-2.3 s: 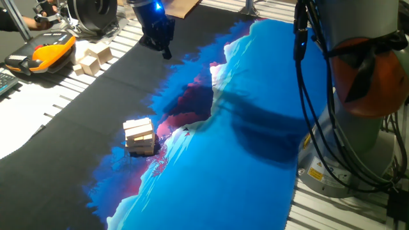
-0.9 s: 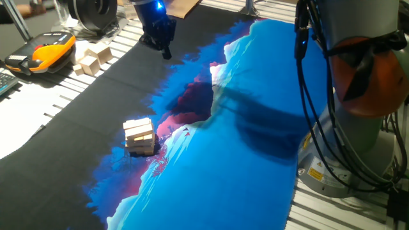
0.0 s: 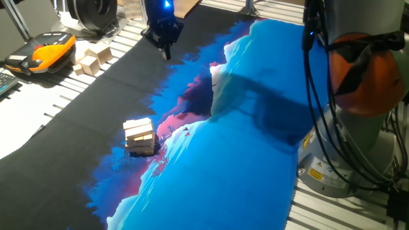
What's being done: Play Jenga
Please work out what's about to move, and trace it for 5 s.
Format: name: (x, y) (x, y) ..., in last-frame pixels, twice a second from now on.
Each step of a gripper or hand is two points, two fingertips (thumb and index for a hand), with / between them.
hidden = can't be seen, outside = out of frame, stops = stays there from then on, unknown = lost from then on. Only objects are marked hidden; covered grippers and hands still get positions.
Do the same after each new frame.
gripper: (167, 59)/(167, 59) (167, 59)/(167, 59) (167, 59)/(167, 59) (166, 59)/(166, 59) (166, 59)/(166, 59) (166, 59)/(166, 59) (166, 59)/(166, 59) (166, 59)/(166, 59) (166, 59)/(166, 59) (163, 60)/(163, 60) (157, 65)/(159, 66)

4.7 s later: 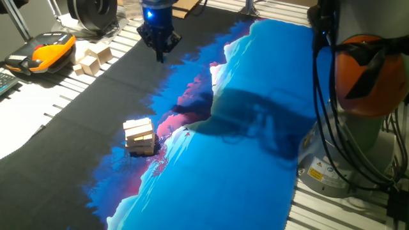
operator's hand: outside outside outside (27, 2)/(33, 3) (25, 8)/(28, 11) (29, 9)/(35, 12) (29, 9)/(35, 12) (26, 4)/(30, 7) (23, 2)/(27, 4) stops
gripper: (161, 61)/(162, 62) (153, 68)/(159, 70) (149, 74)/(156, 77) (146, 82)/(154, 85) (142, 89)/(155, 93) (141, 98)/(154, 103) (142, 103)/(154, 108) (141, 104)/(154, 108) (142, 104)/(154, 108) (139, 108)/(151, 113) (138, 111)/(150, 116)

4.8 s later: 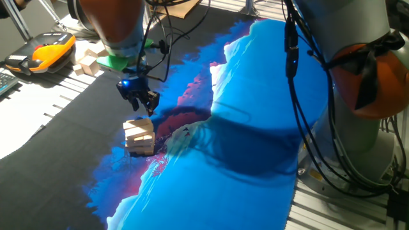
gripper: (138, 111)/(150, 116) (139, 114)/(151, 119) (141, 119)/(153, 124) (141, 120)/(153, 125) (141, 120)/(153, 125) (141, 121)/(153, 126) (141, 121)/(153, 126) (141, 122)/(153, 127) (142, 123)/(152, 127) stops

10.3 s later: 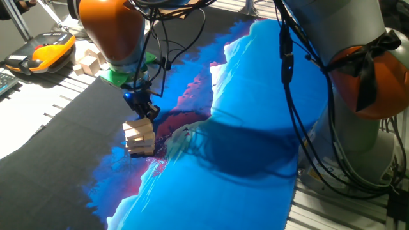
wooden Jenga block: (141, 123) (141, 123) (141, 122) (141, 120) (141, 118) (142, 117) (144, 116) stops
gripper: (145, 121)/(150, 124) (145, 120)/(151, 123) (145, 119)/(151, 122) (146, 116)/(151, 119) (146, 116)/(151, 119) (146, 110)/(152, 113) (145, 102)/(154, 106) (146, 96)/(158, 100) (147, 98)/(155, 100) (149, 101)/(149, 101) (146, 103)/(146, 103)

